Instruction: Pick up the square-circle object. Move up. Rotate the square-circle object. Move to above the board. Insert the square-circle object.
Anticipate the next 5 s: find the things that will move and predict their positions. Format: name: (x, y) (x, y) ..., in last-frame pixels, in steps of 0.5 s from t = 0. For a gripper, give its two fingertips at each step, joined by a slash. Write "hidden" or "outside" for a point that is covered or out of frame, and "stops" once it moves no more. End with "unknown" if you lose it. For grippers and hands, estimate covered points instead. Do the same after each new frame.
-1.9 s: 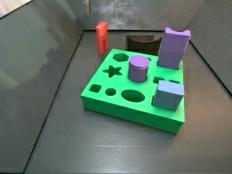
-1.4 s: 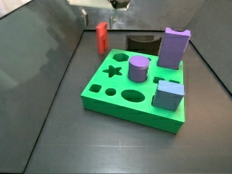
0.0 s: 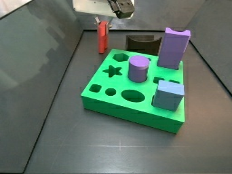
red square-circle peg: (103, 37) (102, 26) (101, 15) (100, 1) (100, 0) (100, 0) (100, 9) (101, 21) (102, 35) (102, 40) (102, 40)
gripper: (109, 35)/(100, 33) (109, 27)/(99, 26) (108, 13)/(98, 12) outside outside outside (107, 0)/outside (108, 18)/(97, 18) (108, 30)/(98, 30) (108, 36)/(98, 36) (115, 29)/(92, 29)

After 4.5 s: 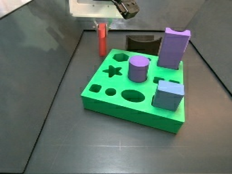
red square-circle peg: (102, 40) (102, 40) (102, 40) (102, 40) (102, 40) (102, 40) (102, 40) (102, 40) (102, 40) (104, 36) (108, 19)
gripper: (108, 36)/(98, 36) (115, 29)/(92, 29) (114, 18)/(91, 18) (113, 20)/(92, 17) (111, 21)/(95, 16) (107, 22)/(98, 15) (103, 22)/(102, 15) (102, 27)/(103, 19) (102, 41)/(103, 31) (105, 36)/(105, 32) (108, 19)/(109, 15)

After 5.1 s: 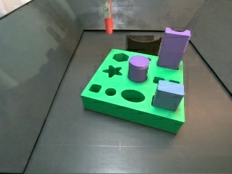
red square-circle peg: (108, 16) (111, 0) (113, 0) (118, 0) (124, 0) hidden hidden (111, 8) (105, 39) (107, 65) (102, 68)
gripper: (109, 16)/(109, 12) outside outside outside outside outside outside (124, 6)/(105, 3) (116, 41)/(99, 37) (117, 70)/(101, 66) (116, 74)/(100, 70)

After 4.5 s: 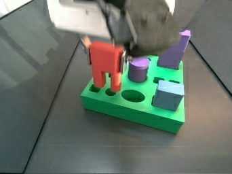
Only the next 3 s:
red square-circle peg: (107, 65) (102, 68) (97, 71) (94, 74) (98, 77) (101, 80) (104, 83)
purple arch block: (173, 49) (173, 49) (173, 49) (174, 49) (175, 49) (177, 50) (178, 50)
gripper: (117, 70)/(101, 66) (116, 74)/(100, 70) (103, 73)/(88, 70) (106, 76)/(90, 73) (113, 75)/(97, 71) (107, 80)/(92, 75) (117, 90)/(103, 85)

